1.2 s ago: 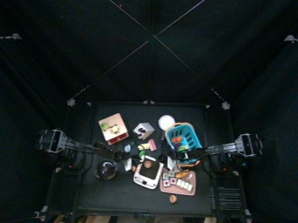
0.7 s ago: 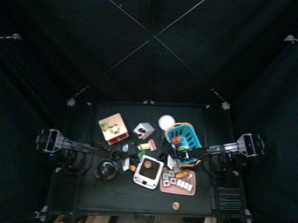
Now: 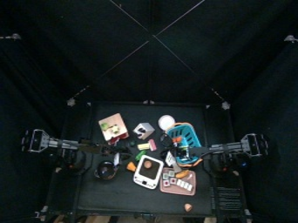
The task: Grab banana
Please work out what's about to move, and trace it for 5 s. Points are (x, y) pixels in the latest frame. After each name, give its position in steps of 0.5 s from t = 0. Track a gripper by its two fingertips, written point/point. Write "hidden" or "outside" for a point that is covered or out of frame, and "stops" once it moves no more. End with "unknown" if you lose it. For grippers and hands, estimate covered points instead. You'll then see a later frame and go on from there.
brown toy egg half: (188, 207) (190, 203) (190, 200) (188, 201) (188, 202) (193, 204) stops
robot's left gripper: (134, 152)/(133, 160) (132, 147)/(131, 155) (125, 145)/(125, 153) stops
robot's right gripper: (158, 158)/(159, 156) (164, 159)/(166, 158) (175, 169)/(177, 168) (186, 182)/(188, 180) (184, 177)/(187, 173) (180, 180)/(183, 170) (180, 179)/(182, 168) (181, 178)/(183, 168) (180, 180)/(182, 169) stops

